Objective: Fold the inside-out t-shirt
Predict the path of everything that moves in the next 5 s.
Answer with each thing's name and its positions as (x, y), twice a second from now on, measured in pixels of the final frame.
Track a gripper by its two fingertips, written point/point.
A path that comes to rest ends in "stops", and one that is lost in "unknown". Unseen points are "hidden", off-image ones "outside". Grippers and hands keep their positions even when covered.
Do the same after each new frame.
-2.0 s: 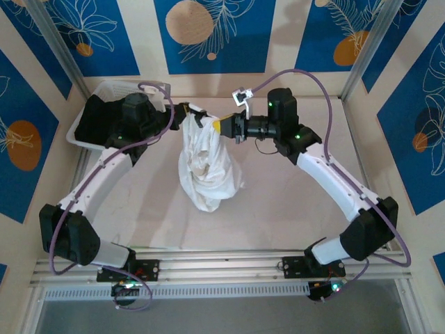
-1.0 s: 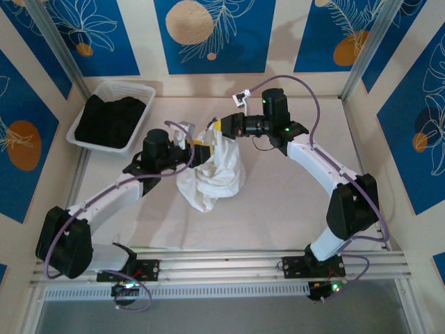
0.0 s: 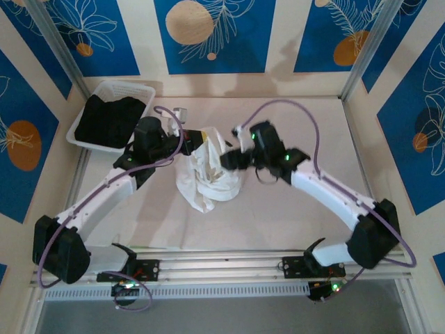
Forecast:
white t-shirt: (209, 171) (212, 166) (228, 147) (220, 168) (222, 168) (225, 160) (228, 150) (226, 151) (222, 158) (220, 145) (221, 142)
robot's left gripper: (205, 134)/(205, 134) (202, 132)/(202, 132) (175, 105)/(175, 105) (178, 143)/(179, 142) (179, 163)/(192, 162) (196, 166)/(208, 167) (208, 149)/(208, 149) (201, 134)/(201, 134) (201, 138)/(201, 138) (172, 122)/(172, 122) (149, 110)/(149, 110)
robot's right gripper: (222, 157)/(233, 153) (227, 163)/(228, 163) (243, 126)/(243, 126) (227, 149)/(227, 149) (233, 144)/(233, 144) (236, 146)/(236, 146) (240, 124)/(241, 124) (244, 135)/(253, 133) (233, 173)/(241, 172) (261, 142)/(262, 142) (287, 119)/(287, 119)

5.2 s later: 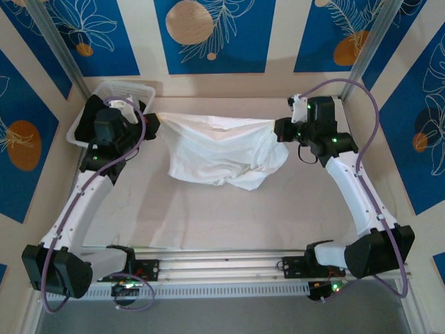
white t-shirt: (222, 148) (213, 154) (212, 152) (211, 150) (225, 127) (231, 160) (231, 160) (231, 160) (229, 138) (232, 151) (235, 175)
robot's left gripper: (156, 116)/(156, 116) (163, 118)/(163, 118) (166, 120)/(167, 120) (160, 113)/(160, 113) (123, 93)/(124, 93) (155, 149)/(164, 145) (221, 162)/(231, 166) (237, 157)/(241, 158) (202, 107)/(202, 107) (170, 92)/(170, 92) (192, 151)/(202, 154)
robot's right gripper: (276, 124)/(277, 124) (259, 141)/(268, 141) (238, 179)/(249, 178) (257, 159)/(257, 159) (306, 108)/(307, 108) (275, 132)/(275, 132) (273, 134)/(274, 134) (273, 134)/(273, 134) (285, 111)/(286, 111) (289, 98)/(290, 98) (287, 123)/(288, 123)

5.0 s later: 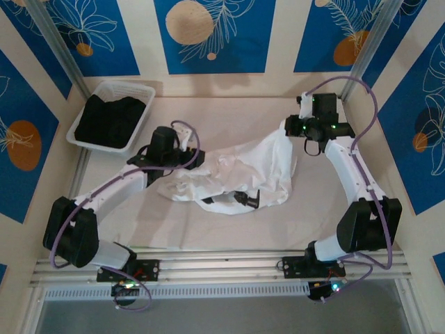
white t-shirt: (235, 175) (235, 175) (239, 162) (233, 144) (227, 143) (233, 154) stops
robot's left gripper: (192, 150)/(203, 153) (196, 160)/(208, 163) (208, 154)/(208, 154) (160, 83)/(160, 83) (197, 168)/(197, 168) (195, 168)/(195, 168) (192, 170)/(192, 170) (172, 176)/(183, 176) (201, 186)/(210, 191) (210, 180)/(219, 184) (217, 181)/(217, 181)
robot's right gripper: (287, 123)/(288, 123) (289, 128)/(289, 128) (292, 113)/(293, 113) (333, 75)/(334, 75) (282, 161)/(292, 162) (217, 201)/(225, 196) (220, 185)/(221, 185) (216, 182)/(216, 182) (217, 175)/(218, 175) (220, 177)/(220, 177) (228, 175)/(228, 175)

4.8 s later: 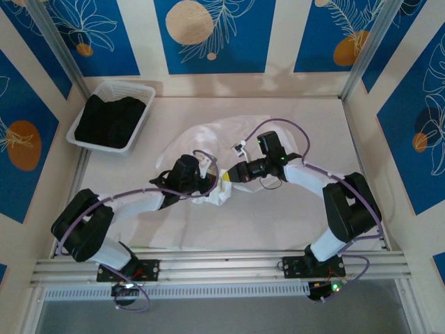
robot's left gripper: (216, 179)/(217, 179) (220, 183)/(220, 183) (218, 181)/(218, 181) (216, 182)/(216, 182) (211, 178)/(211, 178) (201, 176)/(202, 176) (191, 181)/(201, 184) (204, 180)/(209, 182) (218, 184)/(218, 184) (215, 179)/(215, 179) (215, 178)/(215, 178)
robot's right gripper: (224, 178)/(224, 178) (231, 167)/(234, 166) (234, 189)/(243, 183) (233, 183)/(239, 178) (234, 175)/(234, 175) (229, 174)/(229, 173) (225, 171)/(225, 171) (226, 170)/(226, 170) (238, 165)/(238, 165) (240, 175)/(247, 172) (226, 198)/(229, 193)

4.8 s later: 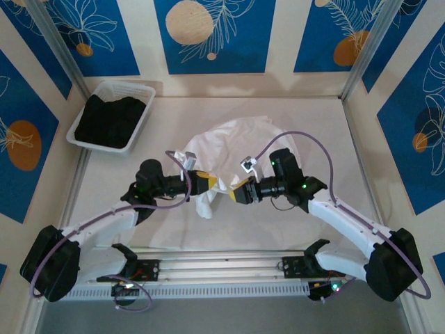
robot's left gripper: (215, 179)/(215, 179) (215, 178)/(215, 178) (215, 179)/(215, 179) (200, 174)/(204, 176) (203, 181)/(210, 189) (216, 181)/(216, 181) (216, 181)/(216, 181) (215, 181)/(215, 181) (209, 185)/(209, 185) (218, 201)/(218, 201) (211, 192)/(214, 193)
robot's right gripper: (230, 193)/(235, 189) (220, 192)/(224, 187) (221, 181)/(222, 180) (221, 179)/(221, 179) (218, 176)/(218, 176) (219, 174)/(219, 174) (233, 168)/(236, 169) (236, 196)/(242, 194) (254, 180)/(254, 180) (260, 175)/(260, 175) (252, 178)/(252, 178)

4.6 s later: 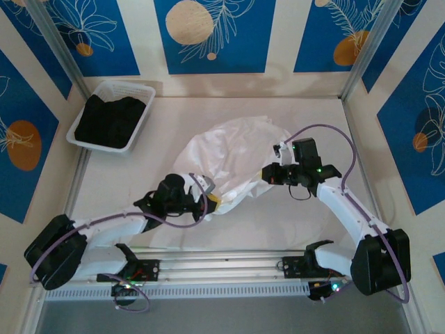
white t-shirt: (232, 161) (232, 162) (231, 163) (231, 164) (231, 162) (232, 165) (233, 169) (233, 170) (233, 170) (233, 165) (229, 161)
robot's left gripper: (220, 202)/(220, 202) (206, 190)/(210, 193) (211, 190)/(216, 197) (219, 193)/(223, 199) (220, 192)/(220, 192) (231, 208)/(231, 208) (248, 214)/(251, 227) (160, 170)/(175, 166) (169, 180)/(177, 178) (179, 162)/(179, 162) (202, 157)/(203, 157)
robot's right gripper: (261, 174)/(261, 174) (248, 179)/(248, 180) (243, 172)/(243, 173) (244, 172)/(245, 172) (254, 168)/(255, 168) (266, 170)/(266, 170) (275, 180)/(284, 180) (226, 144)/(240, 142) (213, 143)/(224, 139) (223, 129)/(224, 129) (254, 144)/(261, 142)

